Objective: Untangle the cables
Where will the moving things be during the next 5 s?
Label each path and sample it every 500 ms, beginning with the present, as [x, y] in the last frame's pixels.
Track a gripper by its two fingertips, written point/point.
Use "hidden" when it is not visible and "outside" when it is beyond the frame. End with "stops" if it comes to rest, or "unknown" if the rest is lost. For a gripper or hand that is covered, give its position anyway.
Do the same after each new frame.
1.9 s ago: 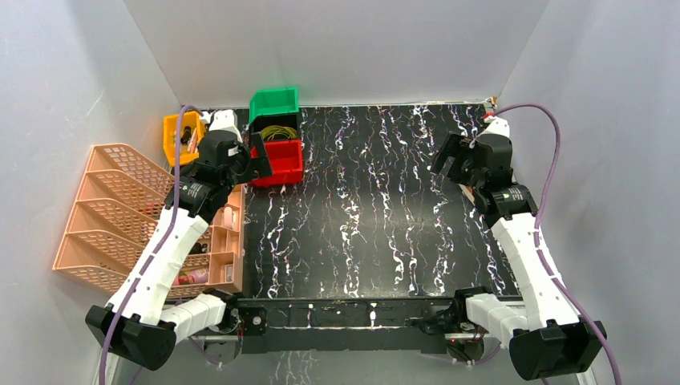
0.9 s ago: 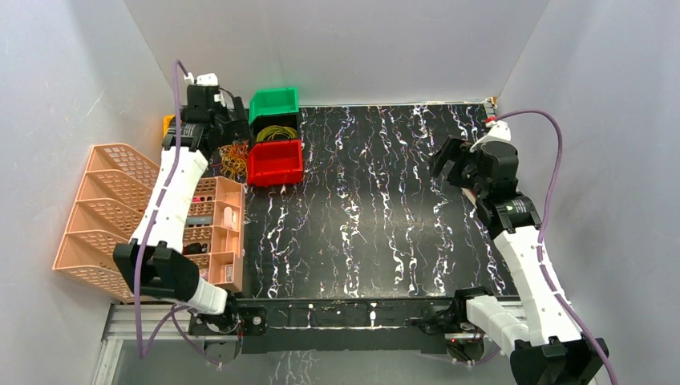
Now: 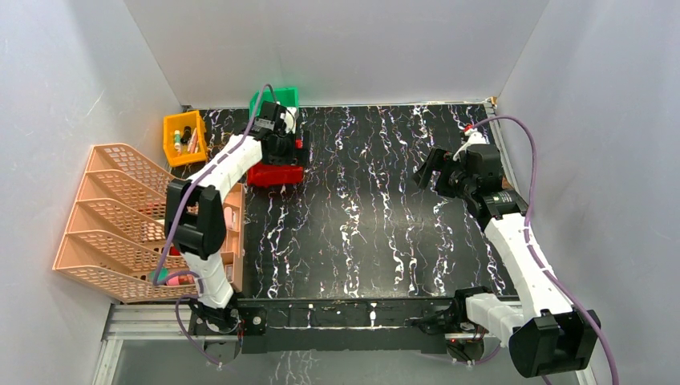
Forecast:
green bin: [274, 104] [272, 105] [274, 111] [283, 121] [292, 131] [298, 140] [297, 142] [296, 143] [296, 146] [298, 157] [308, 173]
black bin: [275, 131] [275, 133] [281, 140] [294, 150] [308, 159] [319, 167] [320, 166] [320, 166] [321, 168] [327, 175] [343, 184]
red bin: [275, 163] [278, 165] [289, 174] [308, 181] [327, 189] [342, 194] [344, 191] [344, 190] [347, 191] [359, 194] [380, 197]
coiled yellow-green cable: hidden hidden hidden hidden hidden hidden [320, 167] [320, 167] [321, 169] [327, 176] [343, 184]
robot's left gripper: [282, 164]/[309, 166] [298, 169]/[323, 173] [317, 177]/[341, 185] [341, 188]/[363, 200] [370, 192]/[391, 205] [373, 173]/[394, 187] [306, 132]/[330, 139] [300, 139]/[323, 146] [301, 162]/[323, 167] [310, 170]/[332, 177] [312, 187]/[335, 194]
robot's right gripper: [414, 176]/[441, 182] [416, 179]/[444, 185] [420, 179]/[448, 186] [429, 177]/[457, 187] [442, 175]/[469, 188] [448, 174]/[475, 189] [433, 184]/[460, 196] [421, 196]/[448, 205] [418, 199]/[445, 208] [415, 203]/[441, 212] [413, 204]/[438, 213]

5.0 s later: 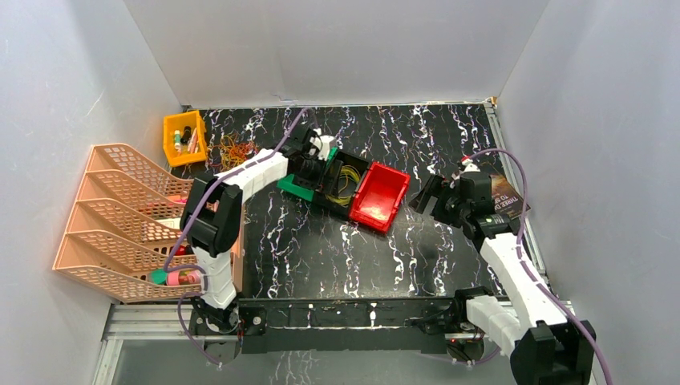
green bin: [307, 172] [317, 183] [326, 190] stops
black bin: [342, 184] [355, 188] [366, 190] stops
red bin: [379, 197] [396, 195] [408, 191] stops
coiled yellow-green cable: [342, 184] [355, 188] [365, 191] stops
orange cable: [240, 156] [240, 156] [240, 156] [240, 156] [240, 157] [241, 159] [242, 161] [243, 161] [249, 157] [254, 155] [263, 160]
yellow cable: [232, 160] [232, 160] [232, 160] [232, 160] [232, 160] [233, 162] [234, 165] [234, 166] [234, 166] [236, 166] [248, 170]
robot's left gripper: [317, 190]/[339, 197] [332, 201]/[354, 211] [344, 207]/[366, 217] [303, 172]/[330, 179] [232, 142]/[261, 141] [218, 151]/[246, 148] [220, 164]/[247, 163] [222, 166]/[249, 166] [232, 167]/[241, 167] [244, 165]/[244, 165] [256, 163]/[256, 163]
robot's right gripper: [411, 203]/[436, 212] [410, 201]/[435, 212] [407, 189]/[432, 199] [426, 173]/[453, 184] [420, 196]/[447, 206] [417, 205]/[443, 215] [416, 211]/[442, 221] stops

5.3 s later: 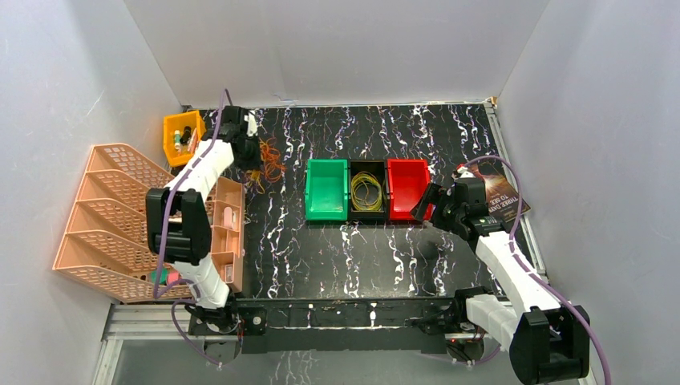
orange cable: [268, 163] [276, 177] [289, 205] [325, 252] [350, 265] [360, 263] [359, 259] [356, 250] [356, 244] stops
yellow cable: [256, 172] [264, 185] [276, 213] [311, 256] [333, 269] [339, 265] [335, 259] [337, 247] [339, 239] stops
thin purple cable: hidden hidden hidden hidden [319, 273] [323, 272] [318, 268] [316, 259] [315, 253] stops
robot's left gripper: [260, 169]/[260, 169] [267, 186]/[267, 186] [279, 218]/[279, 218] [318, 257]/[318, 257] [346, 264]/[346, 264] [351, 256]/[351, 256] [341, 253]/[341, 253] [341, 240]/[341, 240] [341, 236]/[343, 237] [328, 230]/[343, 241] [308, 213]/[331, 220]
robot's right gripper: [412, 212]/[438, 221] [410, 209]/[436, 218] [408, 202]/[432, 210] [409, 194]/[434, 200] [413, 189]/[437, 197] [414, 194]/[438, 204] [415, 194]/[439, 203] [415, 194]/[439, 203] [415, 195]/[439, 203] [415, 196]/[439, 205] [409, 200]/[433, 203]

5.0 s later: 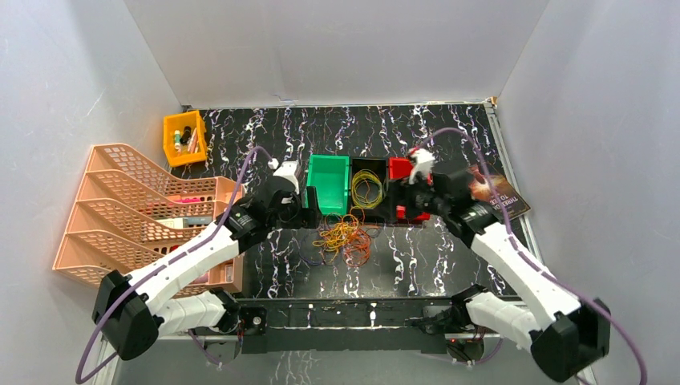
yellow cable: [339, 235] [339, 235] [339, 235] [339, 235] [339, 233] [342, 228] [344, 228] [348, 230] [347, 232] [350, 232] [353, 232]
robot's left gripper: [297, 214]/[321, 215] [296, 214]/[319, 213] [297, 215]/[320, 216] [299, 214]/[322, 216] [298, 213]/[321, 215] [300, 192]/[326, 197] [327, 195]/[345, 218] [351, 209]/[360, 231] [365, 213]/[370, 227] [360, 232]/[361, 233] [356, 239]/[357, 240]
robot's right gripper: [375, 209]/[397, 201] [356, 214]/[370, 203] [352, 212]/[363, 202] [352, 209]/[359, 202] [356, 206]/[357, 206] [357, 199]/[357, 199] [360, 201]/[360, 201] [363, 211]/[364, 210] [364, 214]/[364, 214] [366, 202]/[367, 201] [379, 179]/[379, 178]

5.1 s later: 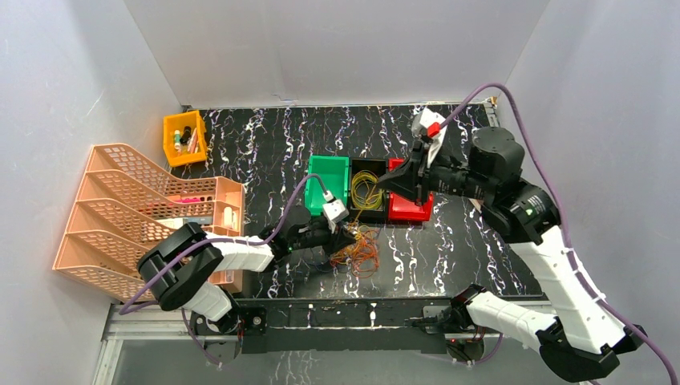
orange cable: [360, 250] [360, 253] [360, 257] [359, 259] [358, 259] [358, 259] [357, 257] [356, 254] [355, 252] [351, 246] [348, 241]
yellow cable: [354, 232] [359, 227] [366, 216] [377, 201] [397, 185] [414, 176] [439, 163] [467, 153] [485, 159] [489, 163] [489, 170]
robot's left gripper: [356, 239]/[356, 240] [359, 236]/[360, 238] [346, 251]/[350, 257] [344, 250]/[349, 259] [343, 252]/[347, 259] [342, 253]/[346, 258] [344, 256]/[344, 256] [347, 255]/[347, 255] [345, 253]/[345, 253] [339, 246]/[339, 246] [335, 243]/[335, 243]
robot's right gripper: [376, 181]/[377, 181] [390, 162]/[391, 162] [399, 137]/[399, 137] [434, 102]/[435, 101] [481, 74]/[482, 74] [523, 51]/[524, 51] [590, 19]/[591, 19] outside outside outside outside

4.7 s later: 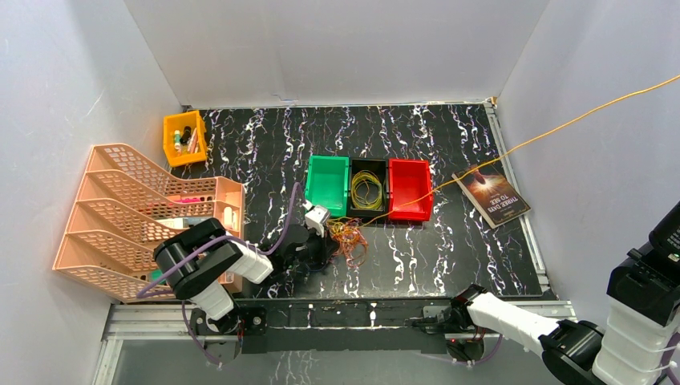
orange cable: [350, 244] [347, 240] [340, 242] [325, 242] [319, 239] stops
yellow cable: [489, 163] [489, 173] [487, 182] [419, 205] [394, 237] [390, 244] [381, 247] [377, 247] stops
robot's left gripper: [339, 245]/[339, 245] [335, 243]/[335, 243] [328, 246]/[330, 247] [311, 248]/[311, 248] [307, 235]/[307, 235] [305, 236]/[305, 236] [303, 234]/[303, 234] [303, 234]/[303, 234] [303, 234]/[303, 234] [303, 234]/[303, 234] [310, 230]/[310, 230]
robot's right gripper: outside outside outside [539, 80]/[540, 80] [498, 163]/[511, 167] [469, 165]/[497, 170] [357, 231]/[371, 219] [322, 246]/[334, 234] [310, 247]/[321, 238] [311, 239]/[311, 239] [349, 218]/[349, 218]

